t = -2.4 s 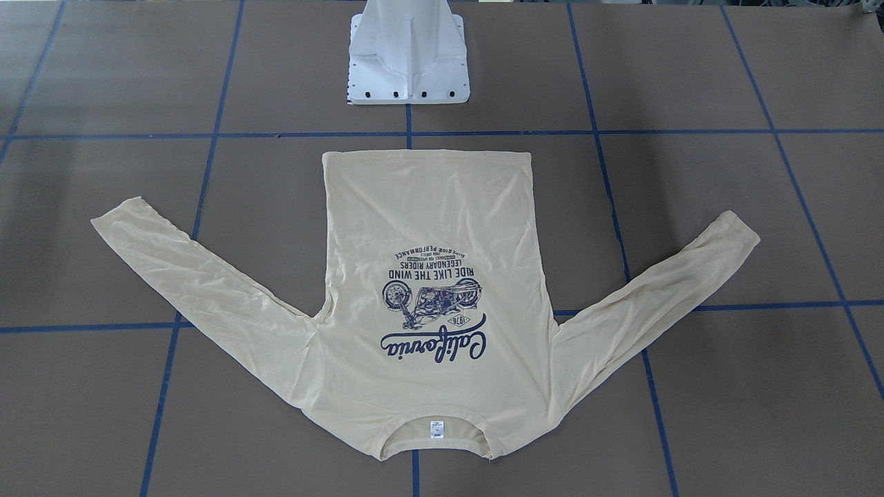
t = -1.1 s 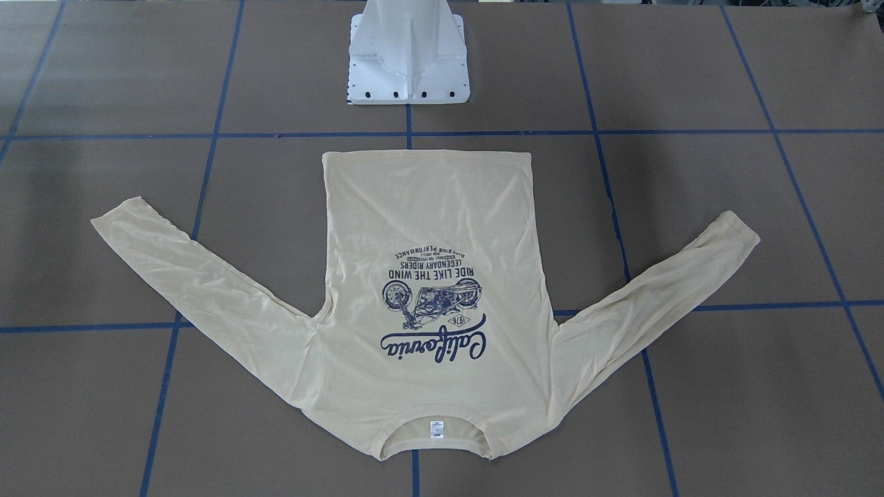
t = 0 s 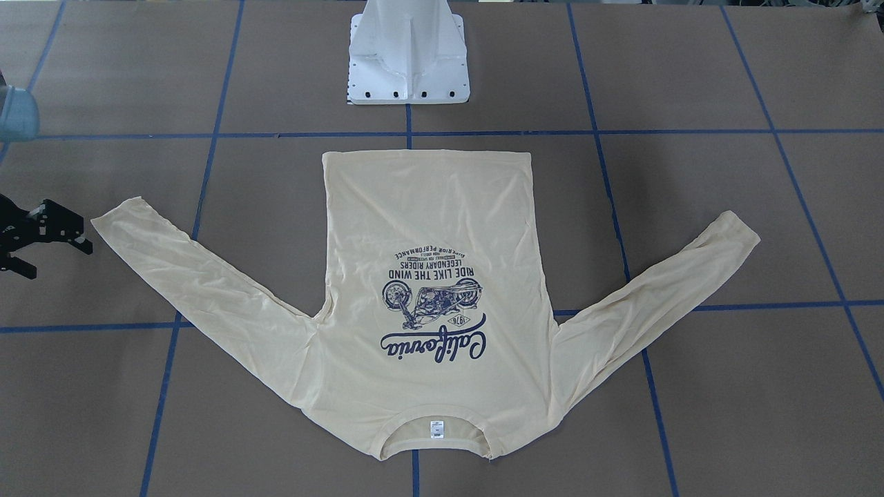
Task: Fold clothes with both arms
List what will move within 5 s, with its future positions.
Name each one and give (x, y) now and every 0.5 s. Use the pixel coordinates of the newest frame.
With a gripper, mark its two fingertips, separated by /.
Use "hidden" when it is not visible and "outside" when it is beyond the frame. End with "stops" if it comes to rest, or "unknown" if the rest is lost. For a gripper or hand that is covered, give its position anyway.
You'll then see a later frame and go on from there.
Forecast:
robot's right gripper: (89, 250)/(37, 273) (120, 245)/(73, 259) (120, 224)/(75, 236) (123, 217)/(80, 228) (128, 217)/(90, 227) (126, 216)/(92, 224) (123, 217)/(95, 224) (113, 220)/(111, 220) (109, 215)/(108, 216) (147, 233)/(147, 233) (224, 288)/(224, 288)

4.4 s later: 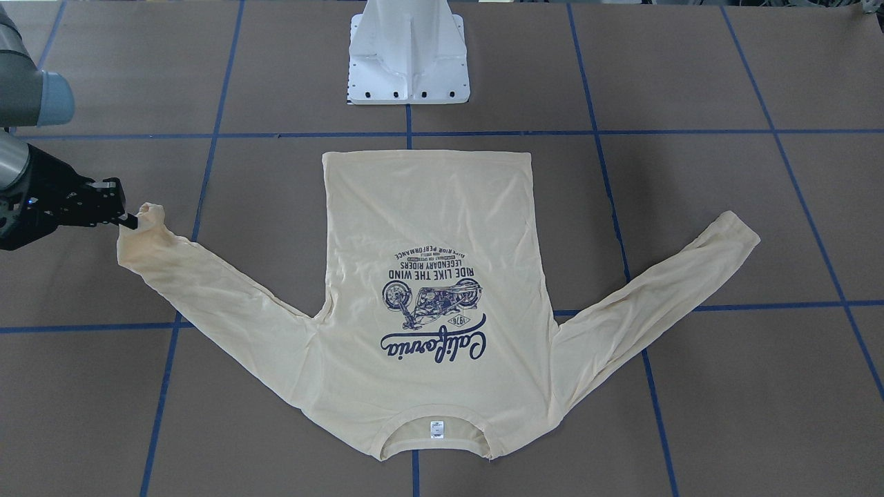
cream long-sleeve shirt: (428, 311) (438, 313) (447, 315) (455, 316) (457, 316) stops
robot's right gripper: (138, 227)/(138, 227) (216, 282)/(215, 282) (278, 323)/(277, 324) (344, 344)/(343, 344) (406, 356)/(405, 356) (456, 365)/(456, 365) (488, 379)/(487, 380) (516, 368)/(516, 368) (540, 355)/(539, 356) (538, 361)/(538, 361) (542, 351)/(541, 351)

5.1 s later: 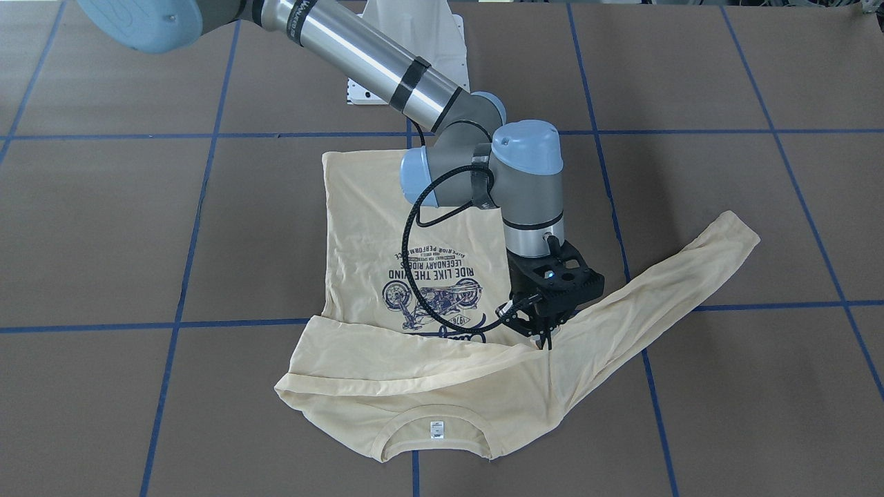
robot's left gripper: outside outside outside outside outside (861, 227)/(825, 218) (807, 239)/(774, 235) (779, 246)/(746, 247) (773, 246)/(740, 247) (761, 245)/(727, 245) (763, 240)/(729, 241)
robot's right gripper: (544, 349)/(544, 350) (567, 345)/(562, 347) (591, 336)/(546, 354) (597, 319)/(537, 339) (530, 285)/(469, 301) (440, 248)/(380, 260) (364, 221)/(305, 230) (329, 208)/(271, 215) (325, 206)/(267, 212) (323, 204)/(265, 211) (322, 198)/(264, 204)

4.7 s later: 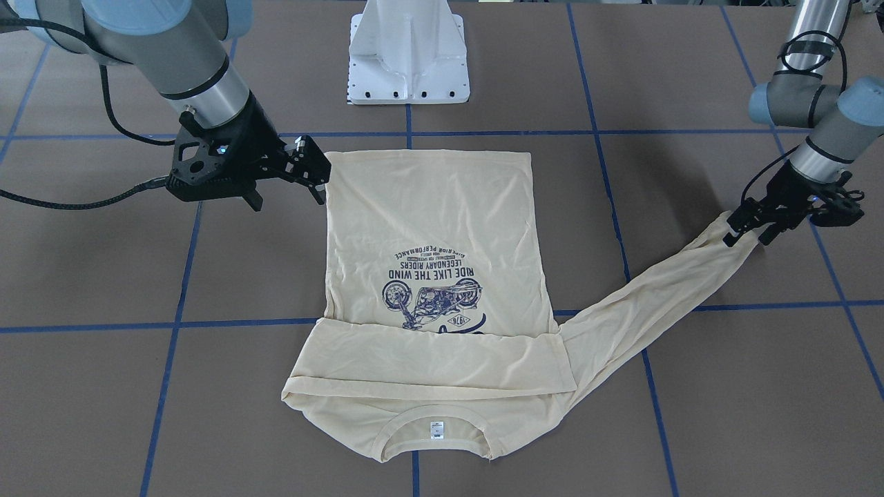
cream long-sleeve shirt: (464, 313) (464, 313) (464, 313) (464, 313) (464, 313) (463, 313) (461, 314) (460, 314) (454, 315) (446, 314) (440, 313)
robot's left gripper: (760, 243)/(727, 244) (764, 239)/(730, 239) (762, 238)/(728, 239) (754, 239)/(727, 239) (743, 241)/(729, 241) (732, 239)/(731, 239) (718, 231)/(717, 231) (699, 242)/(698, 242) (671, 236)/(670, 236) (588, 222)/(587, 222) (504, 216)/(503, 216)
robot's right gripper: (321, 201)/(263, 207) (322, 197)/(264, 204) (322, 197)/(264, 204) (321, 197)/(263, 204) (320, 197)/(263, 203) (319, 197)/(262, 203) (314, 197)/(257, 202) (294, 195)/(238, 200) (276, 197)/(220, 199) (231, 191)/(177, 191) (197, 193)/(144, 190)

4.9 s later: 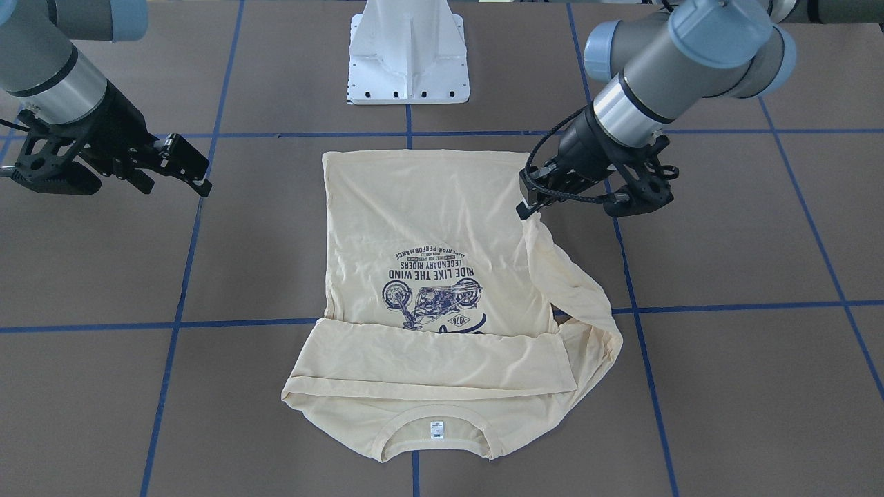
robot's left gripper: (523, 216)/(522, 216) (467, 230)/(466, 230) (452, 230)/(450, 230) (482, 208)/(480, 208) (491, 192)/(489, 193) (490, 186)/(489, 186) (474, 200)/(472, 200) (457, 218)/(456, 218) (422, 246)/(421, 246) (391, 250)/(390, 250) (379, 261)/(378, 261)
robot's right gripper: (207, 193)/(154, 190) (181, 194)/(129, 190) (175, 195)/(123, 190) (175, 194)/(123, 190) (175, 194)/(123, 189) (175, 194)/(123, 189) (173, 194)/(121, 189) (170, 194)/(118, 189) (166, 195)/(115, 189) stops

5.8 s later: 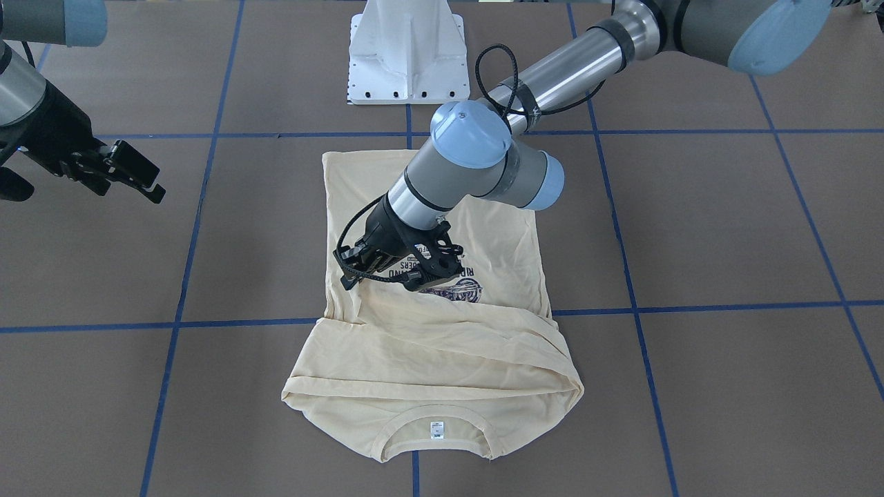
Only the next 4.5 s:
robot's left gripper: (348, 286)/(347, 286) (343, 282)/(342, 282) (344, 285)/(343, 286) (344, 282)/(322, 285) (355, 266)/(312, 269) (404, 215)/(363, 215) (477, 181)/(440, 178) (529, 179)/(499, 172) (540, 180)/(512, 174) (539, 179)/(511, 173)
robot's right gripper: (161, 198)/(110, 192) (161, 198)/(110, 192) (161, 198)/(110, 191) (161, 198)/(110, 192) (163, 196)/(112, 190) (201, 186)/(151, 185) (268, 164)/(222, 169) (321, 149)/(279, 156) (339, 148)/(299, 154) (348, 143)/(309, 149)

